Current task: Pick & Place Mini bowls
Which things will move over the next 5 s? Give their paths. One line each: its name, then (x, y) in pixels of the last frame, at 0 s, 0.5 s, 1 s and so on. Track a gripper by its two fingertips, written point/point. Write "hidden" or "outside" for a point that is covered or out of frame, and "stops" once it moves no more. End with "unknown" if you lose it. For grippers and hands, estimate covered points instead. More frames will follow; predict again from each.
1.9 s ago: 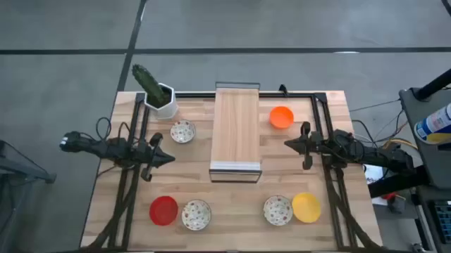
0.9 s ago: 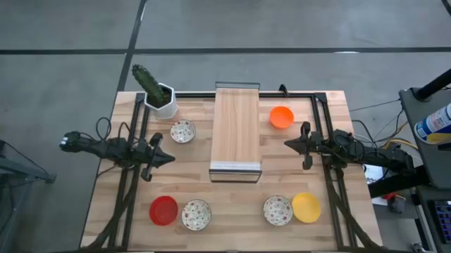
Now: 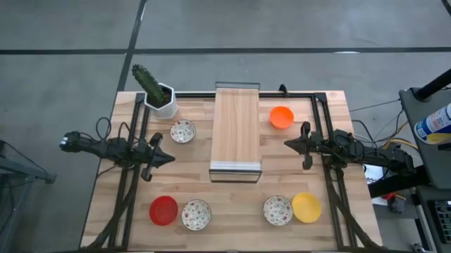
robot's left gripper: (174, 160)/(174, 160) (174, 160)/(174, 160) (175, 160)/(174, 160) (173, 152)/(173, 152) (173, 151)/(173, 151) stops
robot's right gripper: (284, 143)/(284, 143) (284, 143)/(284, 143) (284, 141)/(284, 141) (285, 138)/(285, 138) (283, 139)/(283, 139) (280, 140)/(283, 137) (282, 133)/(285, 125) (282, 130)/(283, 124) (280, 129)/(281, 124) (284, 128)/(284, 128) (287, 120)/(287, 120)

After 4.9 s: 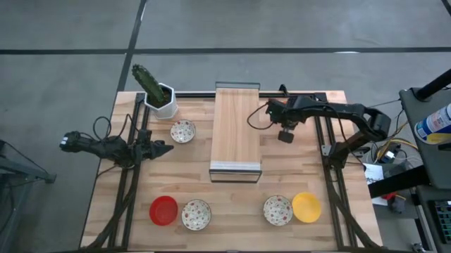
orange bowl: hidden hidden (259, 93) hidden hidden hidden hidden hidden (235, 100) stops
robot's right gripper: (287, 123)/(287, 123) (276, 108)/(276, 108) (252, 110)/(252, 110) (236, 113)/(236, 113) (238, 112)/(238, 112) (237, 111)/(237, 111) (236, 113)/(236, 113) (237, 114)/(236, 111) (238, 112)/(239, 106) (247, 119)/(248, 114) (261, 138)/(262, 133)

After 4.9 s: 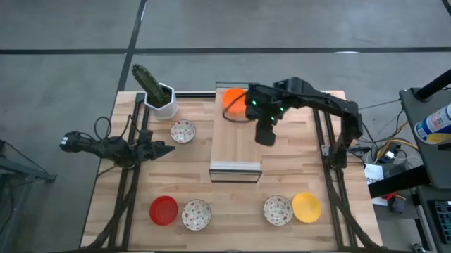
yellow bowl: (307, 207) (307, 207) (307, 207) (307, 207) (307, 207) (307, 207) (304, 208) (302, 209) (309, 210) (306, 203) (300, 184)
robot's right gripper: (257, 133)/(257, 128) (283, 160)/(284, 156) (303, 185)/(302, 181) (305, 195)/(304, 191) (304, 196)/(304, 192) (303, 196)/(303, 193) (302, 197)/(303, 196) (304, 198)/(304, 198) (312, 201)/(312, 201) (310, 198)/(310, 198) (303, 174)/(303, 174)

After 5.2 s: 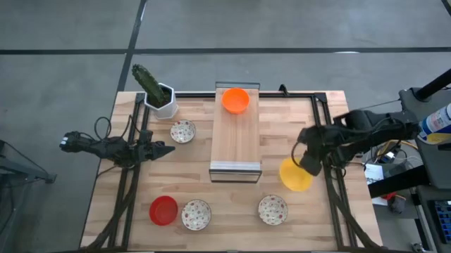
yellow bowl: (296, 174) (282, 157) (266, 135) (248, 112) (237, 98) (236, 94) (237, 95) (238, 97) stops
robot's right gripper: (300, 164)/(300, 164) (285, 144)/(285, 144) (271, 126)/(271, 126) (256, 104)/(256, 104) (247, 90)/(247, 90) (246, 87)/(246, 87) (247, 88)/(247, 88) (248, 91)/(248, 91) (246, 92)/(249, 90) (243, 85)/(246, 84) (246, 87)/(246, 87)

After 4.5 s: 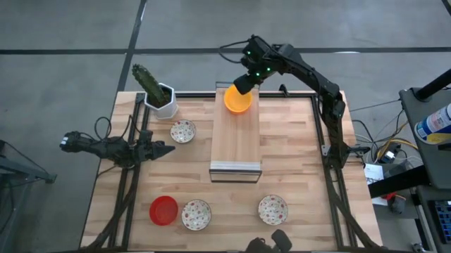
robot's left gripper: (175, 149)/(175, 149) (175, 149)/(175, 149) (175, 148)/(175, 148) (175, 148)/(175, 148) (176, 150)/(174, 150) (174, 157)/(172, 156) (176, 172)/(177, 173) (172, 188)/(173, 191) (168, 193)/(168, 196) stops
robot's right gripper: (243, 85)/(246, 84) (246, 87)/(246, 87) (245, 88)/(245, 88) (237, 88)/(237, 88) (233, 94)/(233, 94) (231, 97)/(231, 97) (233, 95)/(233, 95) (234, 98)/(234, 98) (233, 101)/(233, 101) stops

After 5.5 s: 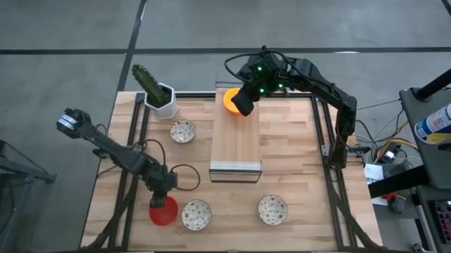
red bowl: (163, 210) (162, 210) (160, 209) (159, 208) (153, 215) (158, 211) (166, 207) (172, 203) (177, 201) (180, 199) (183, 198)
robot's left gripper: (167, 196)/(167, 201) (166, 198)/(166, 201) (161, 200)/(161, 200) (158, 200)/(158, 200) (152, 209)/(152, 209) (156, 205)/(156, 205) (163, 202)/(163, 202) (172, 199)/(172, 199) (175, 197)/(175, 197) (177, 195)/(177, 195) (185, 188)/(185, 188)
robot's right gripper: (231, 101)/(231, 101) (232, 100)/(232, 100) (231, 103)/(231, 103) (227, 110)/(227, 110) (215, 137)/(215, 137) (199, 167)/(195, 161) (196, 179)/(193, 174) (194, 197)/(191, 193) (192, 196)/(190, 192) (193, 197)/(192, 195) (196, 199)/(196, 199)

